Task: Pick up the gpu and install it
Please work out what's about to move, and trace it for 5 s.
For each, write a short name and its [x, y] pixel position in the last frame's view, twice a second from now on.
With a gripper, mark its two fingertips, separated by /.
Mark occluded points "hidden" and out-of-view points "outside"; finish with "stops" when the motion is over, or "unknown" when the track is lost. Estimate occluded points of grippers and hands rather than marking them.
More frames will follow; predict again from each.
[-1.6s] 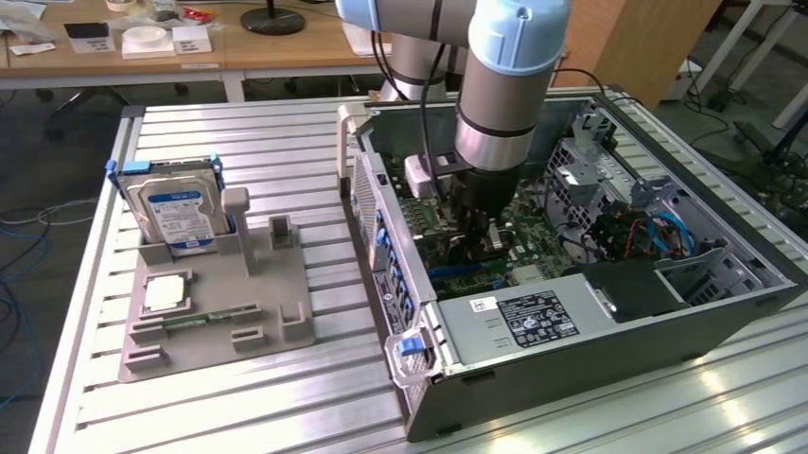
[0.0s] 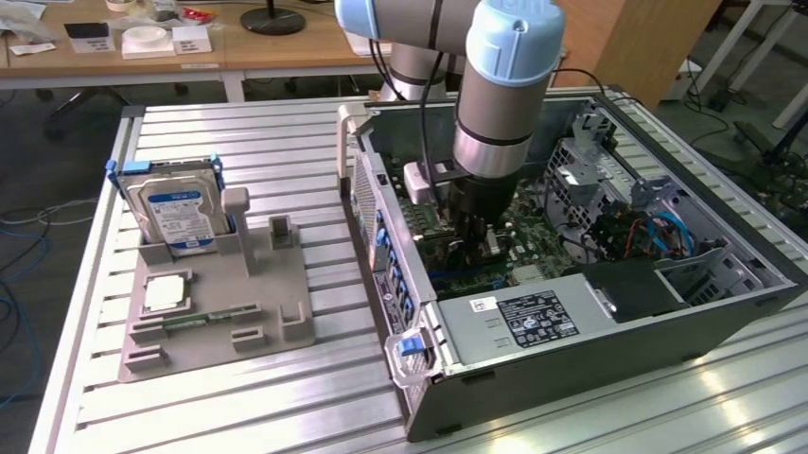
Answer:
gripper: [461, 258]/[466, 268] [461, 258]/[466, 268] [461, 258]/[465, 268] [460, 261]/[464, 271] [459, 262]/[464, 272] [460, 262]/[464, 272] [459, 259]/[465, 274] [461, 252]/[468, 267] [465, 242]/[472, 256] [468, 230]/[476, 245] [470, 231]/[475, 241]

